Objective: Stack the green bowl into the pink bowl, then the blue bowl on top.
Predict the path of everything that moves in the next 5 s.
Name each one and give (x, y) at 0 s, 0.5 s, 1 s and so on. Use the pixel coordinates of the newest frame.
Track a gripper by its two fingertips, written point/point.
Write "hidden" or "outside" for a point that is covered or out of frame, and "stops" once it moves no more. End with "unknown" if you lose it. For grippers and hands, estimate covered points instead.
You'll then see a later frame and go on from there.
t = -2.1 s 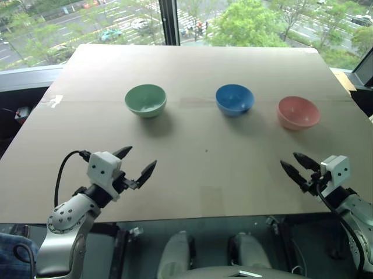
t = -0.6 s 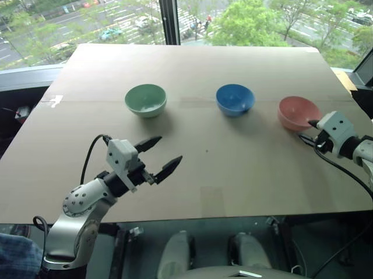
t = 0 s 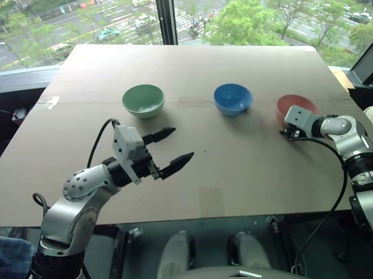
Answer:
pink bowl: (297, 112) (290, 111) (252, 121) (220, 135) (210, 148) (210, 148) (213, 148) stops
green bowl: (143, 102) (139, 104) (139, 103) (140, 102) (140, 102) (139, 102) (143, 100) (144, 100) (145, 100) (145, 99) (157, 103)
blue bowl: (233, 99) (228, 101) (225, 99) (224, 98) (223, 98) (223, 98) (227, 97) stops
left gripper: (176, 128)/(194, 152) (178, 128)/(197, 152) (161, 135)/(180, 156) (149, 140)/(167, 158) (148, 140)/(167, 157) (148, 130)/(168, 145) (145, 114)/(168, 130) (149, 102)/(165, 123) (148, 101)/(163, 120) (144, 103)/(161, 119) (156, 109)/(165, 122)
right gripper: (289, 118)/(280, 132) (286, 119)/(279, 127) (250, 133)/(244, 142) (220, 145)/(214, 162) (215, 145)/(211, 174) (234, 121)/(230, 149) (238, 101)/(230, 130) (272, 94)/(256, 121) (285, 92)/(266, 117) (292, 93)/(271, 118) (293, 94)/(271, 119)

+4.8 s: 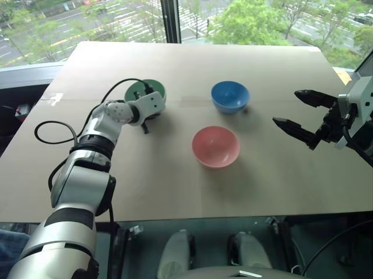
green bowl: (146, 96) (174, 114) (203, 131) (219, 140) (219, 142) (217, 144) (212, 144) (209, 145) (211, 145) (214, 145) (217, 145)
blue bowl: (230, 97) (231, 97) (231, 97) (230, 96) (230, 96) (228, 96) (222, 96) (227, 91) (222, 98) (215, 128) (217, 142)
left gripper: (144, 103)/(156, 115) (174, 119)/(178, 133) (203, 135)/(200, 151) (219, 131)/(213, 156) (180, 118)/(186, 145) (129, 118)/(150, 138) (105, 121)/(131, 136) (103, 122)/(129, 136) (116, 118)/(139, 135) (137, 109)/(154, 129) (150, 112)/(165, 133)
right gripper: (294, 93)/(272, 118) (291, 95)/(270, 120) (289, 97)/(268, 122) (285, 100)/(265, 125) (269, 101)/(253, 126) (242, 101)/(232, 122) (226, 105)/(221, 118) (229, 102)/(224, 112) (223, 114)/(219, 122) (217, 137)/(219, 153) (239, 130)/(235, 157)

